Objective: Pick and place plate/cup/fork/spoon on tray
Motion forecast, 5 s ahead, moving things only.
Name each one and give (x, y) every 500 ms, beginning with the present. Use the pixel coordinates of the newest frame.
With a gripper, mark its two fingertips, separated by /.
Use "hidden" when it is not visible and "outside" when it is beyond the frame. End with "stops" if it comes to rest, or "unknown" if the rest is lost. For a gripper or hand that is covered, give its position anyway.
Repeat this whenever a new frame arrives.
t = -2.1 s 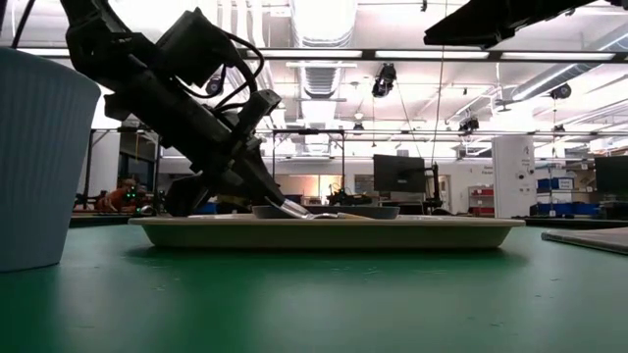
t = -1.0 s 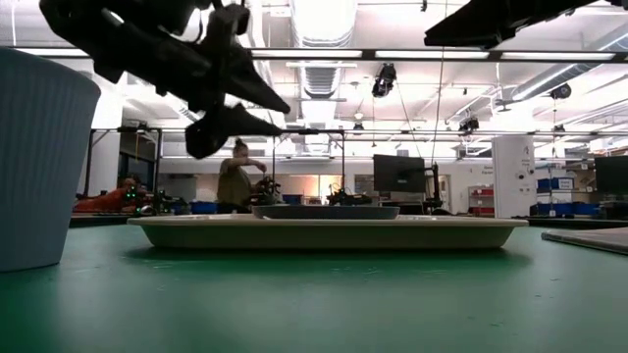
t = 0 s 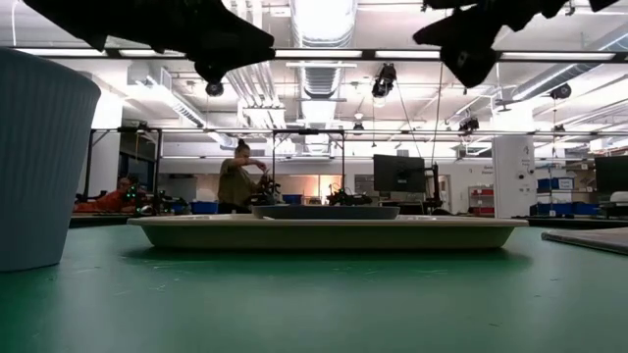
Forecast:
blue ribbed cup: (10, 157) (10, 157) (10, 157) (10, 157) (10, 157) (10, 157) (10, 157) (0, 165) (0, 192) stops
robot's left gripper: (272, 53)/(270, 42) (268, 29)/(266, 18) (262, 34)/(260, 24) (260, 29)/(258, 19) (244, 18)/(240, 8) (244, 25)/(239, 16) stops
robot's right gripper: (425, 6)/(417, 33) (372, 40)/(369, 63) (409, 94)/(404, 109) (341, 65)/(338, 80) (176, 27)/(185, 44) (89, 79)/(117, 103) (86, 77)/(123, 111) (80, 123)/(111, 145) (98, 123)/(98, 123) (118, 101)/(119, 101) (85, 115)/(106, 134)

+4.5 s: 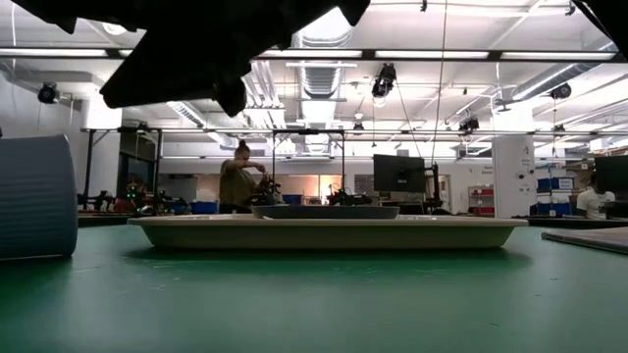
blue ribbed cup: (0, 198) (0, 196) (0, 194) (100, 123) (189, 134) (223, 169) (212, 176) stops
robot's left gripper: (241, 26)/(237, 17) (241, 26)/(237, 17) (241, 26)/(237, 17) (241, 26)/(237, 17) (242, 24)/(237, 15) (242, 24)/(237, 15) (242, 24)/(237, 15) (240, 22)/(236, 12) (233, 54)/(230, 47) (209, 105)/(209, 99) (204, 99)/(199, 94)
robot's right gripper: (118, 101)/(119, 101) (85, 115)/(106, 134) (22, 132)/(49, 151) (83, 94)/(83, 94) (243, 81)/(243, 81) (245, 134)/(245, 134) (241, 131)/(240, 129) (286, 96)/(284, 98) (382, 112)/(379, 115) (464, 162)/(461, 163) (434, 123)/(431, 123)

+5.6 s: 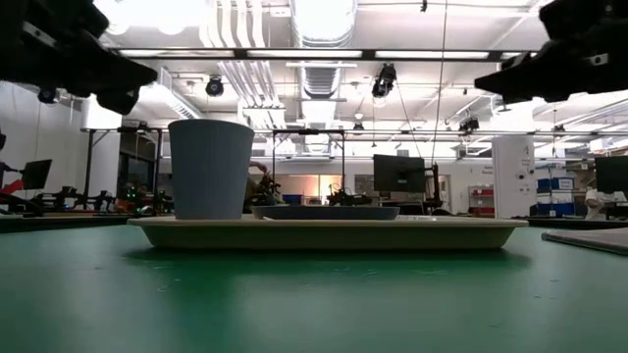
robot's left gripper: (156, 79)/(155, 78) (126, 66)/(126, 66) (129, 77)/(129, 77) (130, 92)/(130, 92) (130, 105)/(130, 105) (130, 115)/(130, 115) (129, 124)/(129, 124) (128, 130)/(128, 130) stops
robot's right gripper: (482, 79)/(478, 80) (509, 73)/(504, 74) (501, 90)/(498, 91) (500, 96)/(497, 97) stops

